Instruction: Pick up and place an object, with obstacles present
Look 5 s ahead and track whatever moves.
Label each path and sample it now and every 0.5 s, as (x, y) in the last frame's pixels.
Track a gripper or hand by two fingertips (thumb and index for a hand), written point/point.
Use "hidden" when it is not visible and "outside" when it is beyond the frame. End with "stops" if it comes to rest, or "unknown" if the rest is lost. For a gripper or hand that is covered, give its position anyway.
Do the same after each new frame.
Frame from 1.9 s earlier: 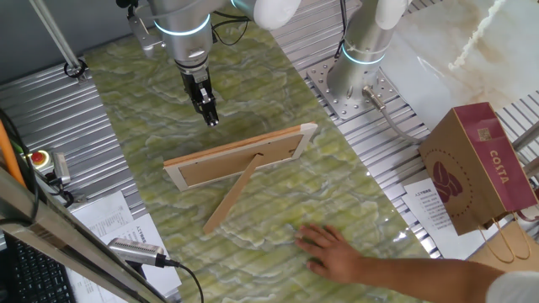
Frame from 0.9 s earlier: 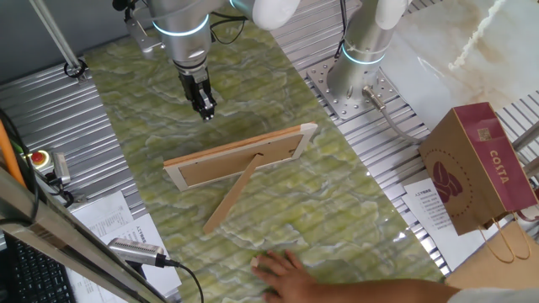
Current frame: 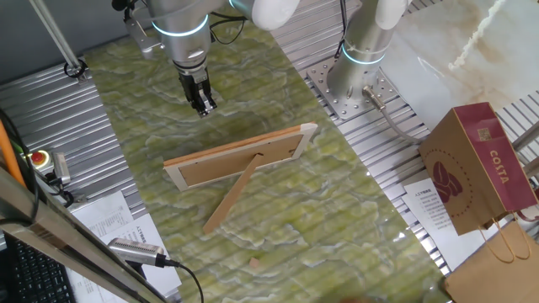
small wooden cube: (254, 263) (253, 263) (248, 267) (241, 270) (241, 270) hidden (277, 242) (277, 242) (273, 245) hidden hidden
large wooden block: hidden (347, 265) (260, 255) (253, 259) (272, 247) (223, 274) (284, 219) (295, 223) (291, 231) (269, 240) (279, 239)
human hand: outside (348, 278)/(343, 251) (267, 265)/(255, 241) (258, 269)/(248, 245) (277, 259)/(263, 238) (229, 284)/(218, 262) (291, 229)/(276, 210) (301, 233)/(289, 212) (296, 241)/(287, 218) (273, 251)/(263, 228) (282, 251)/(272, 229)

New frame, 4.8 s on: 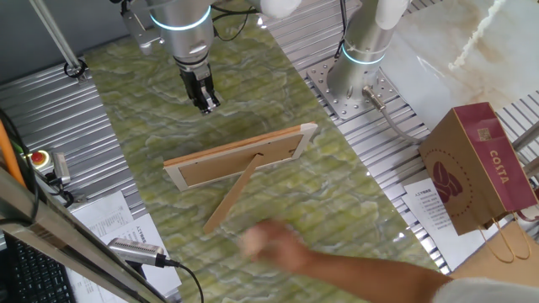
large wooden block: (255, 242) (315, 234) (374, 225) (349, 228) (310, 228) stops
large wooden block: hidden hidden hidden hidden hidden (357, 233) (347, 220) (335, 220) (327, 222) stops
human hand: (259, 255)/(248, 232) (317, 246)/(309, 223) (375, 237)/(371, 214) (352, 239)/(347, 215) (316, 239)/(307, 215) (363, 247)/(355, 221) (354, 233)/(351, 207) (342, 231)/(338, 208) (335, 232)/(328, 209) stops
gripper: (203, 112)/(203, 112) (204, 112)/(204, 112) (207, 107)/(207, 107) (220, 110)/(220, 110) (225, 126)/(225, 126) (225, 127)/(225, 127) (230, 132)/(230, 132) (242, 152)/(242, 152) (252, 174)/(252, 174) (254, 174)/(254, 174) (267, 184)/(261, 177)

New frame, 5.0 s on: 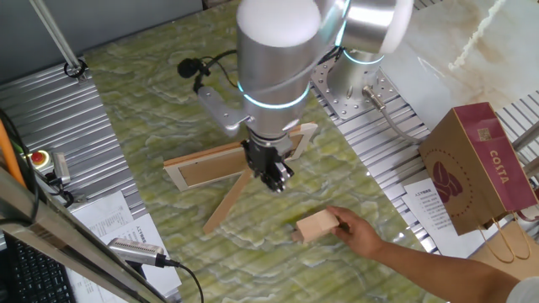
large wooden block: (327, 221) (325, 222) (324, 222) (323, 224) (322, 225) (321, 225) (321, 226) stops
human hand: (334, 231)/(327, 208) (332, 231)/(325, 208) (332, 231)/(324, 209) (331, 233)/(322, 211) (330, 234)/(321, 212) (329, 235)/(321, 212) (328, 236)/(320, 213) (329, 236)/(320, 213) (330, 236)/(319, 214) stops
gripper: (267, 184)/(261, 177) (281, 206)/(270, 192) (284, 212)/(274, 199) (284, 220)/(274, 206) (284, 219)/(274, 206) (284, 224)/(275, 211) (289, 240)/(280, 227) (286, 244)/(277, 231) (286, 244)/(277, 231) (284, 251)/(275, 239) (287, 255)/(278, 243)

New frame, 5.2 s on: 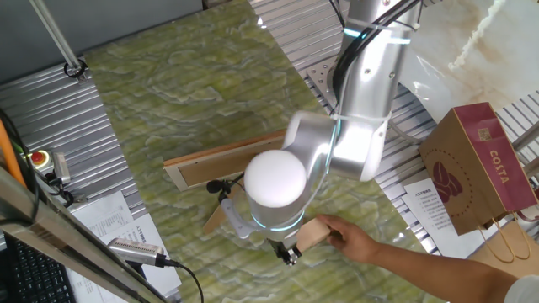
large wooden block: (304, 237) (303, 241) (303, 241) (303, 241) (302, 241) (306, 261) hidden hidden hidden hidden hidden
large wooden block: (318, 229) (316, 231) (316, 231) (316, 231) (316, 233) (319, 253) hidden hidden hidden hidden hidden
human hand: (329, 238)/(317, 216) (327, 241)/(314, 219) (326, 241)/(314, 219) (326, 242)/(314, 220) (316, 249)/(309, 216) (321, 268)/(308, 238) outside outside outside outside outside
gripper: (287, 257)/(279, 244) (288, 258)/(280, 246) (287, 257)/(281, 248) (285, 253)/(282, 247) (284, 247)/(280, 241) (269, 234)/(265, 229) (256, 222)/(252, 217) (256, 220)/(252, 214) (256, 219)/(252, 214) (256, 220)/(252, 214) (252, 217)/(248, 211)

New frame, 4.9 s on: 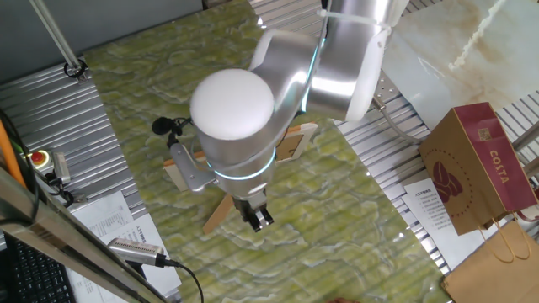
gripper: (254, 219)/(250, 213) (238, 200)/(234, 194) (224, 172)/(220, 167) (218, 152)/(213, 148) (215, 149)/(210, 145) (215, 149)/(210, 145) (215, 149)/(210, 145) (214, 150)/(209, 145) (215, 149)/(210, 145) (209, 141)/(204, 136) (195, 122)/(190, 118)

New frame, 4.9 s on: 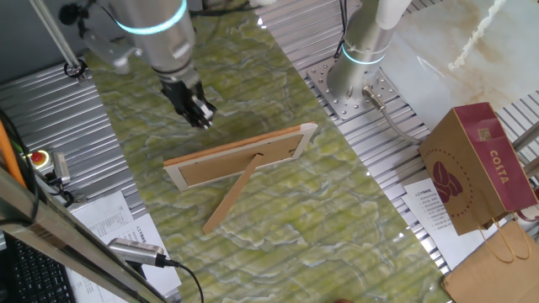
gripper: (201, 128)/(196, 124) (186, 112)/(181, 108) (176, 106)/(172, 103) (173, 104)/(169, 100) (172, 104)/(168, 100) (172, 105)/(169, 100) (172, 104)/(169, 100) (167, 95)/(164, 91) (159, 99)/(156, 95) (159, 104)/(156, 100) (159, 106)/(157, 102)

